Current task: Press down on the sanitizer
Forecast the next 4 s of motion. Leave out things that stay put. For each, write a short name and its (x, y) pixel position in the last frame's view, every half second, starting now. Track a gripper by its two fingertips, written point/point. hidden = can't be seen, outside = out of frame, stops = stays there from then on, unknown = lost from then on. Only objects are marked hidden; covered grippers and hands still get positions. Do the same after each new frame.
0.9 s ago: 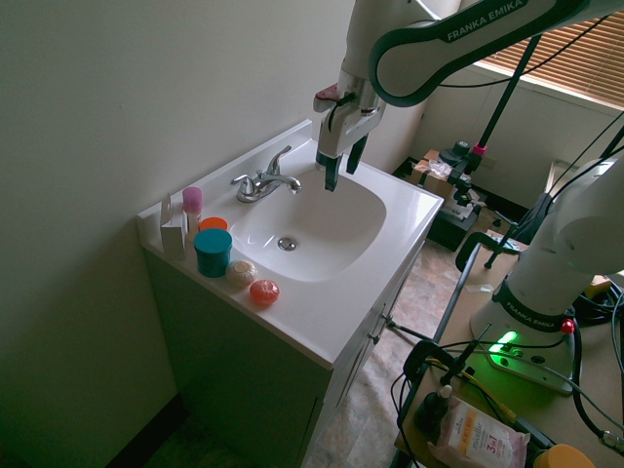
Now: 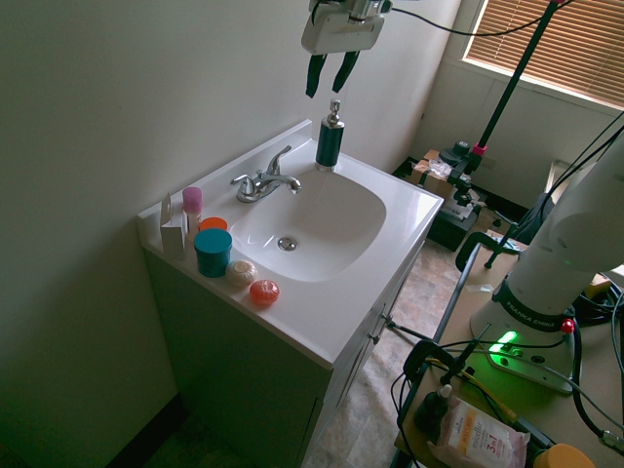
robot gripper: (310, 97)/(335, 92) (322, 91)/(339, 89) (335, 94)/(342, 94) (339, 99)/(343, 101) (338, 100)/(342, 101) (335, 103)/(339, 104) (333, 105)/(337, 106) (329, 88)/(333, 89) (328, 98)/(337, 98)

